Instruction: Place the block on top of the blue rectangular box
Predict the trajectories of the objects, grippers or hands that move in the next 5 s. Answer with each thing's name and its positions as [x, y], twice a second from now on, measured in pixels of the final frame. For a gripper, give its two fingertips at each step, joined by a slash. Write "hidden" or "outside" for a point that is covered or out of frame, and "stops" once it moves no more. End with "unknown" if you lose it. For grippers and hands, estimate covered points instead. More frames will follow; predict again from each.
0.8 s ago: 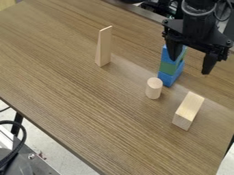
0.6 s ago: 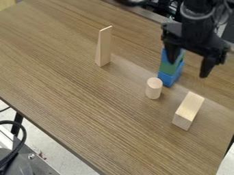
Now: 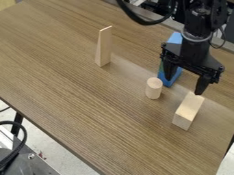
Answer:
rectangular wooden block: [188, 111] [188, 111] [188, 111] [188, 111] [188, 111] [188, 112] [197, 101] [216, 75] [221, 56] [215, 32] [203, 25]
black robot gripper: [169, 80]/[198, 95] [177, 81]/[207, 96] [179, 86]/[210, 101] [182, 91]/[212, 106] [181, 97]/[211, 112] [181, 103]/[206, 115] [189, 94]/[210, 105] [208, 68]/[230, 80] [212, 50]/[233, 62] [204, 26]/[228, 36] [193, 20]/[217, 28]

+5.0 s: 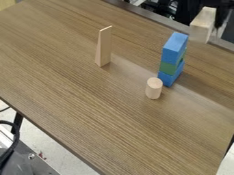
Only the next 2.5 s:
rectangular wooden block: [203, 25] [193, 27] [184, 28] [179, 30] [175, 32] [173, 34]
black robot gripper: [193, 20]/[217, 28] [184, 23]/[208, 30] [176, 25]/[199, 32] [170, 27]/[193, 32] [167, 29]/[189, 35] [165, 31]/[187, 36]

